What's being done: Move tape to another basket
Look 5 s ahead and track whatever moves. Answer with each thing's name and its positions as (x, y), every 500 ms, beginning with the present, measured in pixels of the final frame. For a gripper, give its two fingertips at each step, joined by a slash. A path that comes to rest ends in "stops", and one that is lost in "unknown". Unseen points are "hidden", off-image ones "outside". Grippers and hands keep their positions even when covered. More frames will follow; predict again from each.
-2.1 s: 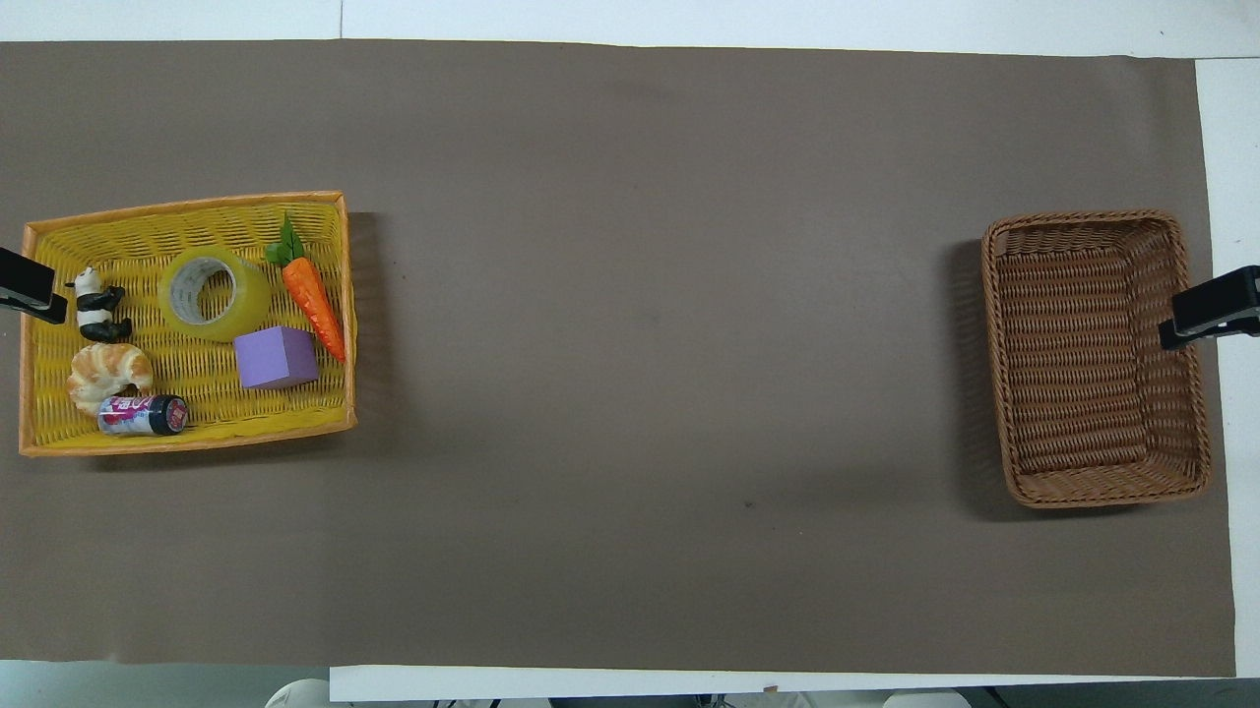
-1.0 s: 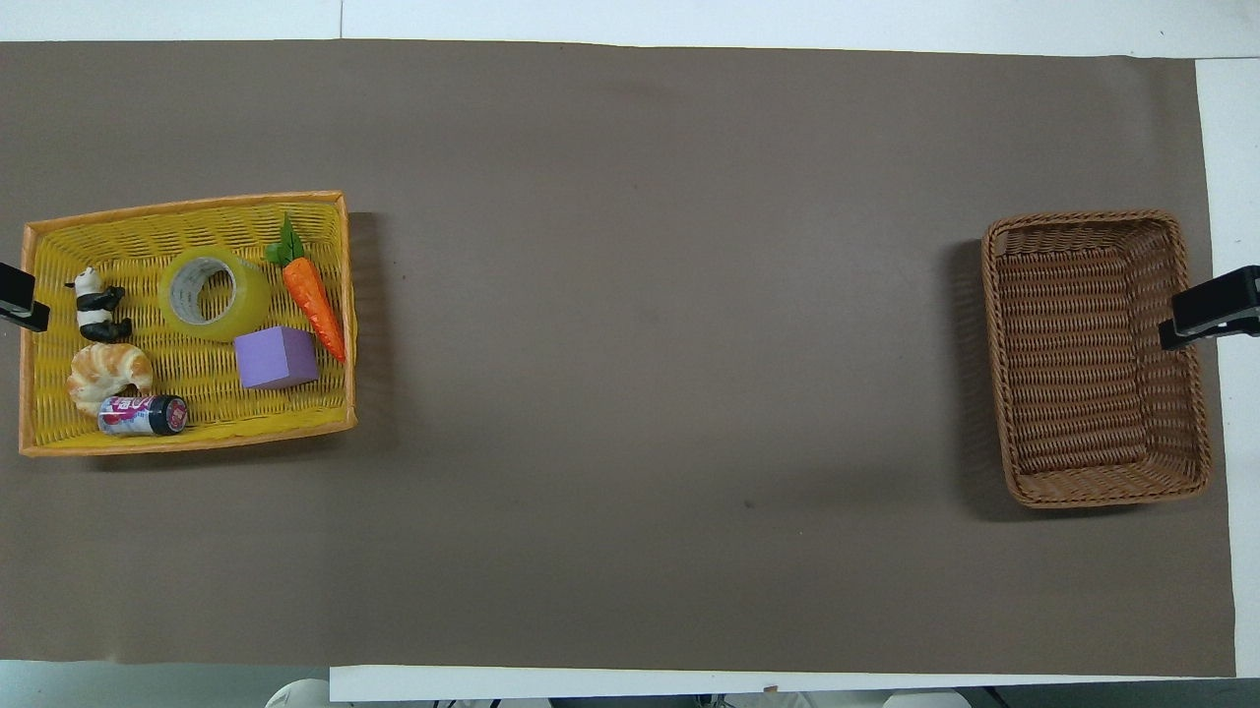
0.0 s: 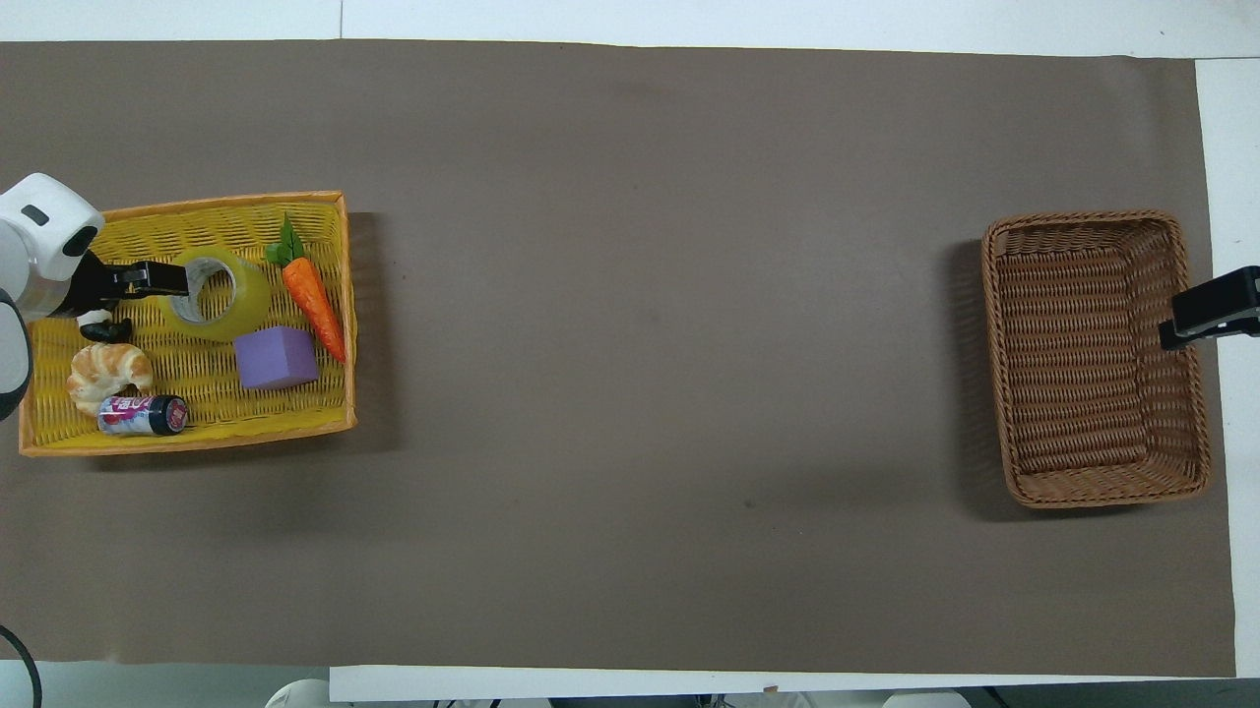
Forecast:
yellow tape roll: (215, 293) (215, 293) (214, 293) (210, 281) (253, 236) (449, 249) (489, 257) (476, 247) stops
robot's left gripper: (177, 286)/(99, 294) (180, 283)/(123, 291) (192, 293)/(156, 297) (190, 294)/(174, 296) (206, 232)/(187, 236) (444, 279)/(424, 284) (450, 272)/(429, 279) (448, 268)/(427, 275) (448, 268)/(428, 275) (448, 274)/(428, 282) (446, 280)/(426, 287)
robot's right gripper: outside/(1169, 337) outside/(1169, 337) outside/(1170, 337) outside/(1175, 343) outside/(1172, 345) outside/(1171, 346) (1156, 322)/(1084, 317) (922, 269)/(901, 238) (702, 253)/(675, 213) (581, 270)/(545, 226) (560, 282)/(519, 241)

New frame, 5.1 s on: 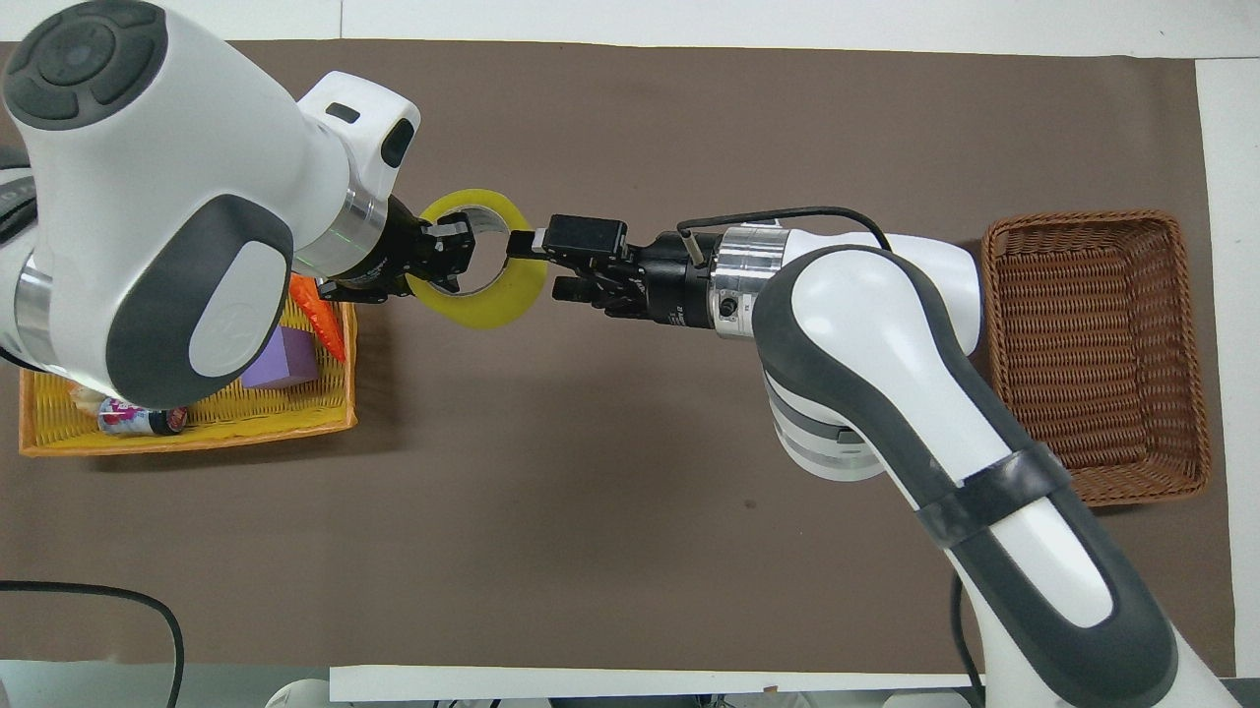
yellow tape roll: (476, 258) (474, 270) (472, 275) (473, 275) (479, 273) (501, 265) (725, 242) (997, 290) (1099, 364) (1082, 378) (1078, 379)
robot's left gripper: (446, 280)/(426, 288) (444, 293)/(423, 300) (442, 297)/(422, 305) (444, 299)/(424, 306) (448, 301)/(407, 315) (314, 271)/(216, 307) (71, 260)/outside (6, 256)/outside (44, 264)/outside (46, 268)/outside (59, 283)/outside
robot's right gripper: (555, 285)/(514, 245) (545, 285)/(508, 250) (529, 296)/(489, 264) (517, 289)/(491, 268) (520, 287)/(493, 266) (529, 281)/(504, 259) (736, 237)/(721, 218) (1066, 307)/(1066, 292) (1125, 366)/(1123, 359) (1103, 377)/(1100, 374) (1110, 363)/(1101, 367)

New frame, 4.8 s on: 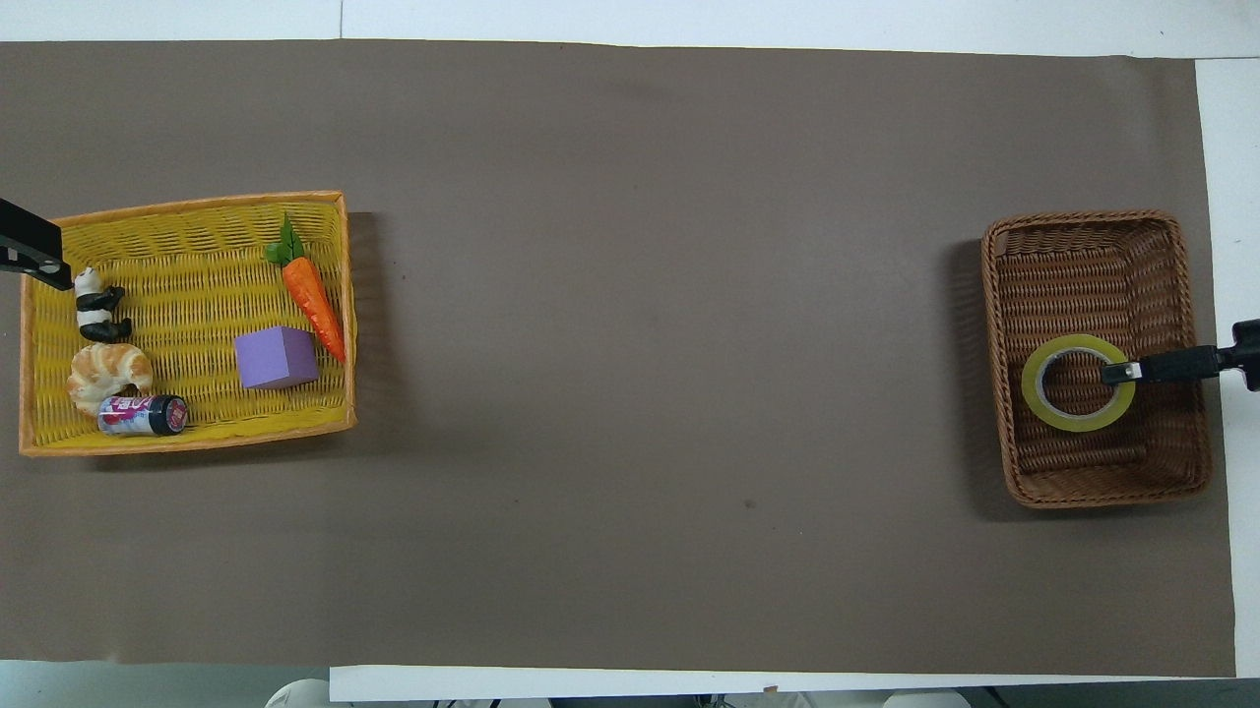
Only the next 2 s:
robot's right gripper: (1104, 374)/(1099, 373) (1127, 336)/(1107, 351) (1177, 265)/(1110, 304) (1198, 297)/(1099, 304) (1258, 289)/(1151, 295)

